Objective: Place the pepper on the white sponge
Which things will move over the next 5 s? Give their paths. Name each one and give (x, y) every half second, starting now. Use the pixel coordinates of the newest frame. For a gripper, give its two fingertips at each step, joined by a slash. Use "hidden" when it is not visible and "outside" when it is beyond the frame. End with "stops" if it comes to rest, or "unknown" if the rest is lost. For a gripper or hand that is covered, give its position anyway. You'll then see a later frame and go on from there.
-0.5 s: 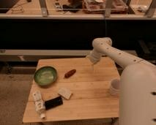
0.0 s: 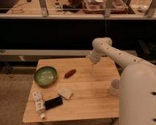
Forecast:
robot's right gripper: (93, 72)/(86, 60) (93, 72)/(86, 60) (93, 72)/(86, 60) (93, 72)/(86, 60) (91, 71)/(84, 59) (82, 71)/(74, 60) (78, 74)/(69, 64) (75, 77)/(66, 66) (74, 77)/(67, 69) (72, 76)/(67, 69) (72, 76)/(66, 70)

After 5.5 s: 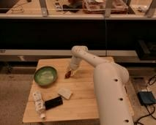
dark red pepper: (69, 74) (69, 72) (69, 73) (69, 78) (66, 85) (62, 91) (62, 92) (62, 91) (63, 91) stops
robot's right gripper: (71, 76)/(67, 72) (71, 74)/(67, 70) (71, 74)/(67, 70) (72, 79)/(66, 75) (70, 86)/(64, 83) (65, 93)/(58, 90) (64, 93)/(57, 90) (65, 92)/(59, 89) (66, 92)/(60, 89) (66, 93)/(60, 90) (70, 94)/(57, 88)

